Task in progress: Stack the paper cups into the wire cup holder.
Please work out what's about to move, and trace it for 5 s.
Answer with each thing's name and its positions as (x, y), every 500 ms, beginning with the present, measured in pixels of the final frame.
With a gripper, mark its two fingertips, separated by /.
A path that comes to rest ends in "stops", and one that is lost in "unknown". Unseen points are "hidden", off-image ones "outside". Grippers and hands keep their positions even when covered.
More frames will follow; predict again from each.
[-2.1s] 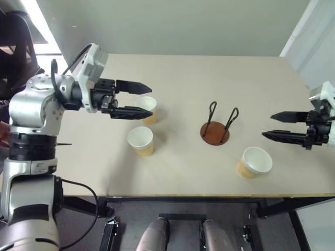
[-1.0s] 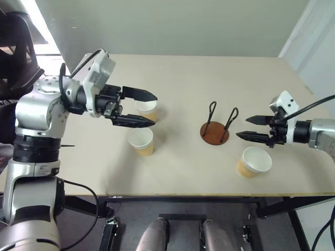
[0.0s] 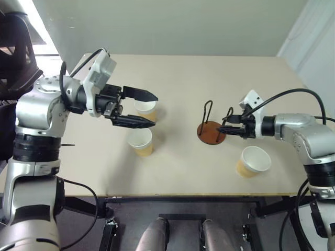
wire cup holder with wooden base: (214, 126) (210, 129) (207, 132) (202, 135) (202, 135) (201, 134) (201, 134) (202, 133) stops
left gripper: (159, 99)/(156, 124) (157, 98)/(154, 122) (154, 96)/(152, 120) (152, 95)/(151, 119) (151, 94)/(150, 118) (149, 94)/(149, 118) (139, 96)/(138, 120) (134, 99)/(131, 122) (136, 100)/(133, 123) (139, 100)/(136, 118) (142, 105)/(139, 113)
right gripper: (222, 119)/(216, 129) (218, 124)/(215, 129) (215, 127)/(213, 131) (210, 131)/(209, 133) (227, 107)/(223, 116) (243, 83)/(237, 98) (251, 75)/(244, 94) (255, 75)/(249, 93) stops

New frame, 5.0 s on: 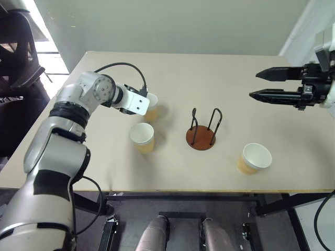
wire cup holder with wooden base: (203, 131) (204, 131) (204, 131) (205, 132) (206, 132) (208, 132) (209, 132) (211, 133) stops
yellow and white paper cup: (148, 107) (147, 108) (167, 73) (203, 75) (208, 86) (214, 95) (214, 99) (214, 113) (214, 128) stops
yellow and white paper cup: (255, 158) (255, 159) (256, 159) (259, 160) (260, 160) (261, 160) (263, 161) (265, 161) stops
yellow and white paper cup: (142, 138) (143, 137) (143, 138) (144, 139) (145, 139) (147, 138) (149, 138) (151, 138) stops
left gripper: (142, 105)/(139, 113) (143, 107)/(142, 110) (159, 77)/(158, 79) (193, 78)/(192, 81) (200, 87)/(198, 90) (206, 96)/(205, 99) (208, 98)/(206, 102) (213, 103)/(207, 111) (225, 94)/(215, 110) (239, 46)/(234, 76) (203, 68)/(196, 92)
right gripper: (255, 76)/(249, 94) (260, 78)/(253, 96) (280, 81)/(274, 99) (271, 89)/(269, 111) (269, 93)/(269, 116) (270, 94)/(270, 117) (271, 94)/(271, 116) (270, 97)/(270, 119) (270, 104)/(269, 125) (274, 125)/(271, 143) (271, 148)/(272, 168)

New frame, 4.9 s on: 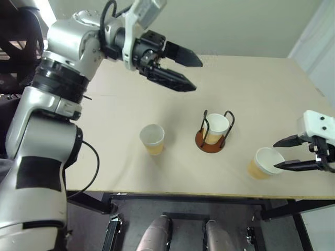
wire cup holder with wooden base: (213, 133) (210, 132) (209, 132) (209, 132) (207, 133) (207, 133) (206, 132) stops
yellow and white paper cup: (215, 129) (213, 127) (211, 127) (211, 127) (209, 128) stops
yellow and white paper cup: (266, 163) (263, 160) (262, 161) (269, 147) (260, 81) (230, 87) (218, 100) (216, 102) (214, 105) (217, 109) (209, 119)
yellow and white paper cup: (152, 139) (151, 138) (150, 138) (150, 138) (146, 139) (146, 140) (145, 139) stops
left gripper: (203, 65)/(197, 89) (200, 80)/(192, 105) (185, 94)/(176, 118) (170, 95)/(162, 119) (157, 89)/(152, 114) (157, 92)/(152, 116) (158, 96)/(152, 119) (156, 96)/(150, 120) (156, 88)/(151, 112) (155, 82)/(150, 106) (155, 82)/(150, 107)
right gripper: (273, 146)/(273, 166) (265, 157)/(269, 177) (263, 164)/(264, 175) (269, 156)/(268, 160) (261, 94)/(258, 98) (234, 99)/(231, 104) (225, 111)/(222, 115) (221, 113)/(219, 116) (219, 115)/(218, 118) (222, 116)/(220, 119) (215, 119)/(217, 129)

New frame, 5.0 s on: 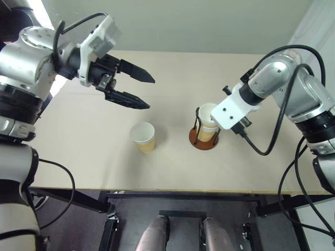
wire cup holder with wooden base: (206, 130) (206, 130) (206, 130) (207, 130) (209, 130) (209, 130) (211, 130) (211, 130) (213, 131) stops
yellow and white paper cup: (208, 126) (208, 126) (209, 126) (210, 126) (211, 126) (211, 126) (214, 126) (214, 126) (216, 127) (218, 127) (219, 127)
yellow and white paper cup: (209, 119) (210, 122) (210, 122) (211, 122) (213, 122) (213, 122) (215, 122) (216, 122) (218, 123) (220, 123) (221, 123)
yellow and white paper cup: (143, 136) (143, 136) (143, 136) (145, 137) (147, 137) (145, 137) (150, 133) (170, 111) (186, 97) (203, 95) (213, 99)
left gripper: (155, 82)/(150, 107) (153, 87)/(148, 112) (158, 96)/(148, 119) (160, 107)/(147, 128) (160, 120)/(149, 135) (156, 131)/(153, 136) (160, 126)/(158, 129) (179, 100)/(178, 103) (195, 88)/(194, 91) (213, 86)/(212, 89) (223, 90)/(221, 93)
right gripper: (215, 119)/(217, 129) (202, 80)/(204, 99) (243, 62)/(240, 80) (265, 52)/(259, 70) (269, 51)/(263, 68) (272, 49)/(265, 66) (280, 53)/(274, 70) (285, 61)/(282, 79) (287, 64)/(288, 84) (285, 87)/(287, 108) (291, 81)/(292, 103)

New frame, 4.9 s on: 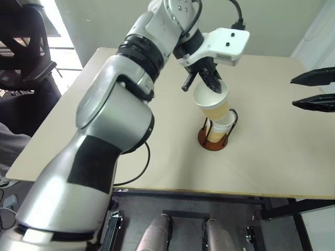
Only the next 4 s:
yellow and white paper cup: (212, 99) (217, 98) (221, 97) (221, 104) (222, 111) (224, 119) (221, 118) (219, 117) (216, 116)
left gripper: (222, 90)/(220, 94) (227, 88)/(224, 92) (231, 87)/(228, 90) (231, 89)/(226, 95) (235, 89)/(225, 100) (238, 88)/(224, 104) (204, 89)/(198, 102) (158, 93)/(163, 104) (138, 93)/(147, 103)
right gripper: (291, 82)/(292, 103) (291, 81)/(292, 103) (292, 80)/(293, 103) (292, 82)/(292, 104) (291, 85)/(291, 106) (291, 88)/(290, 109) (286, 85)/(281, 102) (278, 83)/(270, 93) (273, 82)/(263, 89)

